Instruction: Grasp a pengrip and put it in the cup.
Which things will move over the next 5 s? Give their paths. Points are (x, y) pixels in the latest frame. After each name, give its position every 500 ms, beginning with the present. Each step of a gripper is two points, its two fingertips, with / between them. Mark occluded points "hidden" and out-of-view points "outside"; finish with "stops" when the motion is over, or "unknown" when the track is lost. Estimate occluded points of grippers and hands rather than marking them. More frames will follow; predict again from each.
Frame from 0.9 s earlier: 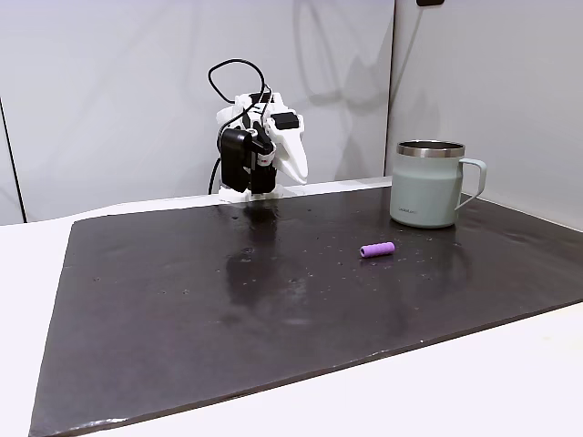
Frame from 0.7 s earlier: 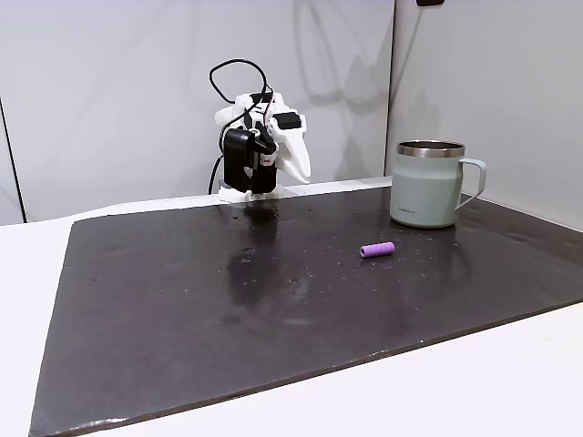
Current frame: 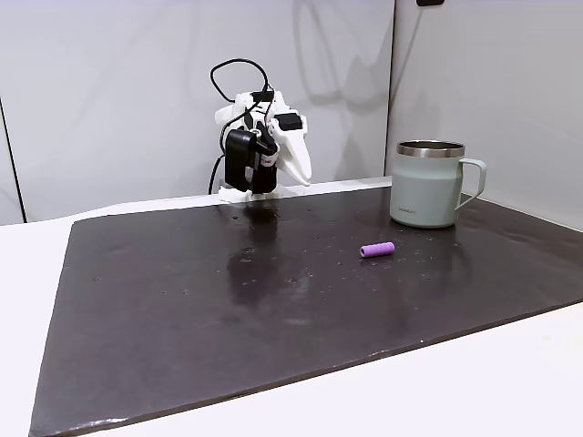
purple pen grip: (377, 249) (377, 249) (377, 249) (377, 249) (377, 249) (377, 249) (372, 246) (362, 131) hidden hidden hidden
white robot gripper: (308, 185)/(310, 179) (317, 145)/(320, 139) (331, 143)/(347, 127) (347, 179)/(369, 174) (360, 214)/(385, 219) (366, 247)/(392, 259) (367, 246)/(372, 251) (355, 131)/(362, 134) (381, 118)/(399, 121) (406, 105)/(437, 108) (426, 95)/(467, 98)

